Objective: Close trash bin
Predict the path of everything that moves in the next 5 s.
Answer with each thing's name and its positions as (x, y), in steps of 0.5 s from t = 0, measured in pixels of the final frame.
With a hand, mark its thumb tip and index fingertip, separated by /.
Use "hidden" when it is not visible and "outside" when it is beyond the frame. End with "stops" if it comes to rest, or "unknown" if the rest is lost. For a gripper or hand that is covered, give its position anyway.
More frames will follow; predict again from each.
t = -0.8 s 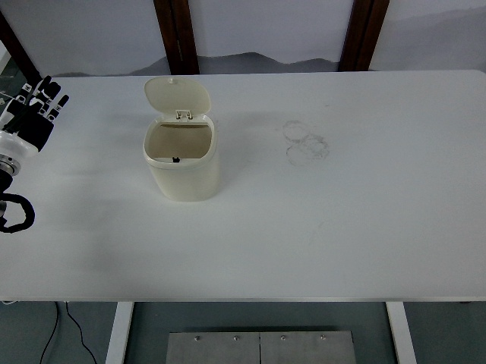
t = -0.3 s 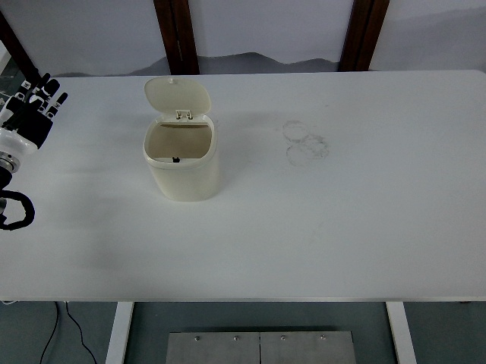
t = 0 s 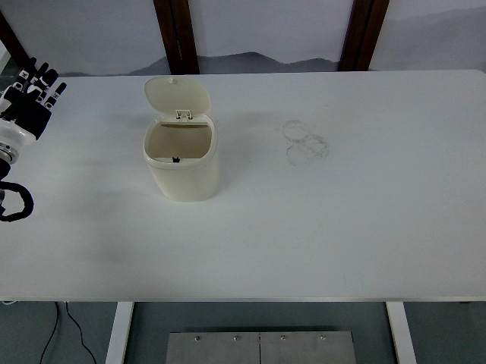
cream trash bin with hinged lid: (181, 144) (181, 144) (181, 144) (181, 144) (181, 147) (181, 153) (181, 157) stops
black and white robot hand: (38, 93)/(34, 58) (34, 73)/(32, 38) (105, 37)/(114, 1) (185, 98)/(202, 43) (185, 130)/(207, 86) (180, 159)/(205, 120) (179, 177)/(206, 140) (179, 178)/(207, 141) (187, 130)/(208, 88) (140, 55)/(163, 17) (77, 59)/(90, 25)

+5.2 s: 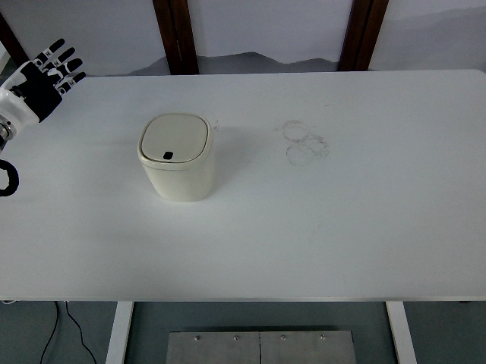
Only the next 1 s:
black and white robot hand: (59, 77)/(64, 40) (43, 104)/(46, 69) (26, 131)/(28, 99)

